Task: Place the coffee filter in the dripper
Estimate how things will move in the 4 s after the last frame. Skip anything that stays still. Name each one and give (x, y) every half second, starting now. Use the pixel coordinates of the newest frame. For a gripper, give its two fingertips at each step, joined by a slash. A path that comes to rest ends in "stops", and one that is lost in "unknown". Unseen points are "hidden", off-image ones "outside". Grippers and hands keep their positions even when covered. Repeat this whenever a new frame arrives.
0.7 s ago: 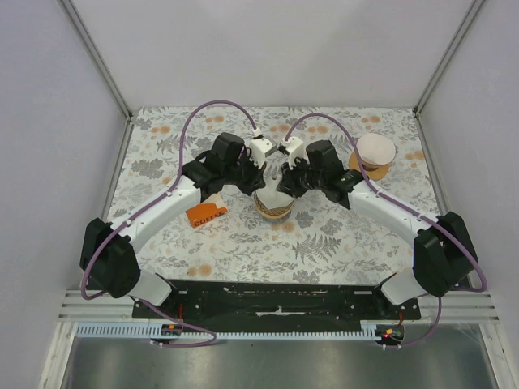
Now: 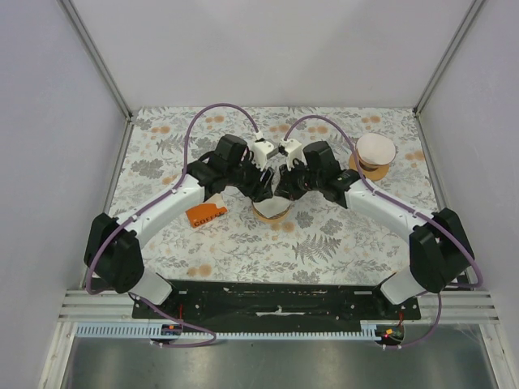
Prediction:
white paper coffee filter: (272, 200) (272, 198) (270, 195) (269, 191) (269, 179) (272, 172) (273, 173) stops
left gripper: (259, 201)/(272, 195) (257, 197)/(268, 190) (254, 196)/(267, 189) (249, 190)/(262, 184) (242, 185)/(257, 179) (242, 186)/(257, 180) (240, 184)/(255, 177) (237, 179)/(251, 171) (185, 187)/(199, 182)
right gripper: (275, 194)/(287, 199) (274, 193)/(286, 198) (273, 191)/(285, 196) (273, 186)/(283, 190) (274, 181)/(286, 185) (275, 182)/(287, 186) (276, 180)/(289, 187) (284, 173)/(297, 184) (318, 188)/(329, 207)

